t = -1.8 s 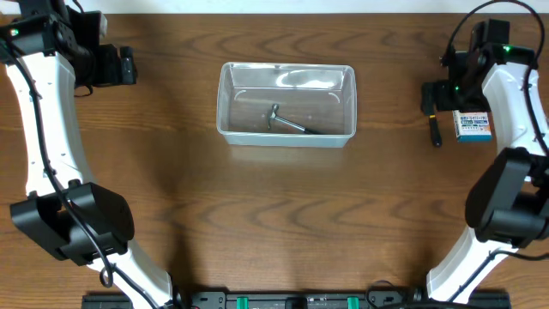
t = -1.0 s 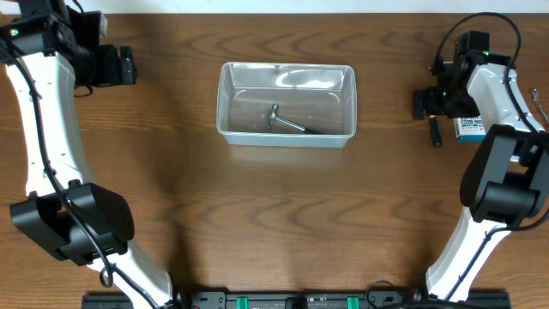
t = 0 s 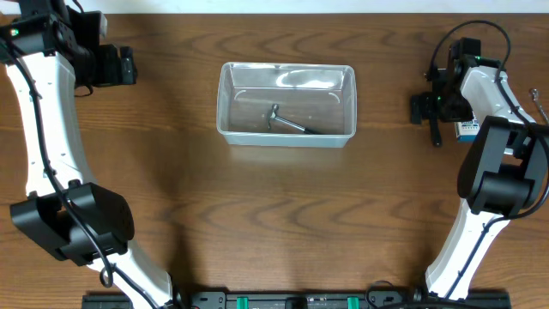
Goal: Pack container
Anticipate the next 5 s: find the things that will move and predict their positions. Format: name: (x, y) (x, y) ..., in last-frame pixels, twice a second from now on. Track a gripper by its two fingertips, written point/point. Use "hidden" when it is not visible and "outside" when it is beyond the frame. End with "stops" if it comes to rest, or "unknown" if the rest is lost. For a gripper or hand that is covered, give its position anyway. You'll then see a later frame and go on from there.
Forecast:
black and yellow screwdriver: (433, 120) (433, 120) (433, 120) (433, 120) (433, 120) (430, 120) (430, 120) (431, 103) (392, 35) (306, 39) (286, 54)
robot's right gripper: (413, 120)/(447, 119) (416, 120)/(444, 119) (421, 120)/(439, 120) (422, 124)/(438, 123) (423, 124)/(436, 124) (426, 124)/(434, 124) (428, 124)/(432, 124) (429, 108)/(434, 107) (387, 36)/(392, 35) (298, 48)/(302, 44) (287, 65)/(290, 62)

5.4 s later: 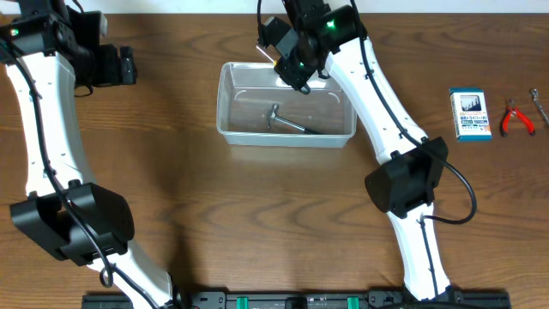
black and yellow screwdriver: (282, 70) (284, 83) (286, 97) (287, 111) stops
robot's right gripper: (285, 76)/(288, 73) (287, 101)/(290, 98) (288, 108)/(290, 105) (287, 113)/(292, 108) (285, 113)/(293, 104) (305, 64)/(342, 35) (390, 40)/(444, 28) (477, 90)/(538, 94) (491, 98)/(545, 105) (488, 91)/(541, 85) (472, 95)/(517, 96)

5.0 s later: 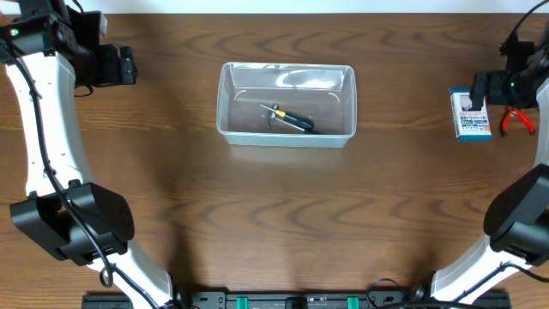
robot's right gripper: (472, 95)/(517, 96) (483, 70)/(529, 75) (471, 88)/(514, 92) (474, 95)/(517, 94) (464, 106)/(504, 105) (459, 111)/(498, 111) (458, 110)/(497, 111) (457, 113)/(495, 114) (457, 112)/(495, 112) (454, 115)/(491, 116) (452, 119)/(490, 120)

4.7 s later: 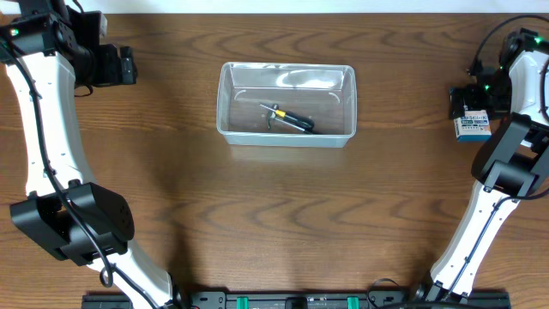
blue and white box: (470, 114) (470, 114) (470, 114) (471, 114) (469, 111) (464, 87) (420, 46) (333, 30) (300, 51) (298, 81) (297, 102)
robot's right gripper: (452, 117)/(489, 118) (453, 119)/(490, 120) (455, 119)/(487, 120) (457, 119)/(485, 120) (456, 119)/(483, 119) (453, 95)/(481, 92) (410, 41)/(440, 30) (319, 51)/(339, 25) (300, 71)/(314, 45) (300, 101)/(311, 78) (297, 118)/(308, 97)

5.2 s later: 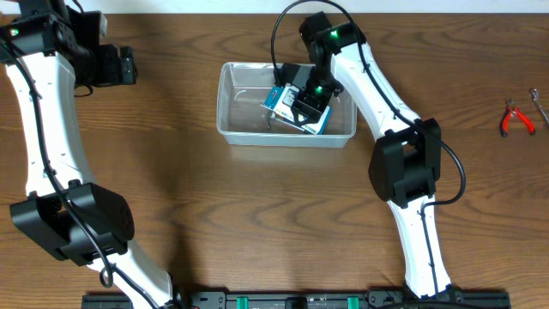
robot's right gripper: (298, 123)/(308, 103) (296, 126)/(311, 97) (313, 74)/(343, 42) (410, 40)/(463, 34) (469, 75)/(517, 95) (464, 83)/(507, 105) (477, 93)/(520, 112) (492, 93)/(533, 113) (482, 99)/(521, 118) (489, 100)/(531, 115) (481, 99)/(519, 116)

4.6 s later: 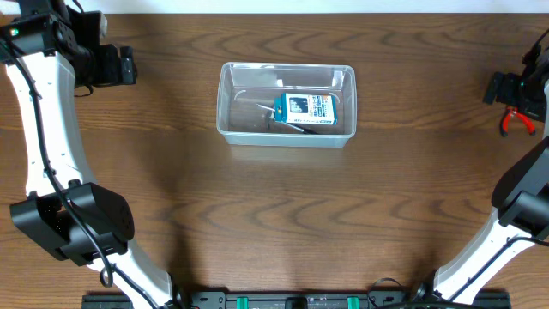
robot's right gripper: (488, 99)/(530, 113) (480, 97)/(518, 115) (473, 101)/(510, 116) (491, 96)/(531, 111) (499, 109)/(538, 127) (493, 115)/(530, 132) (488, 110)/(527, 123) (483, 112)/(521, 125) stops

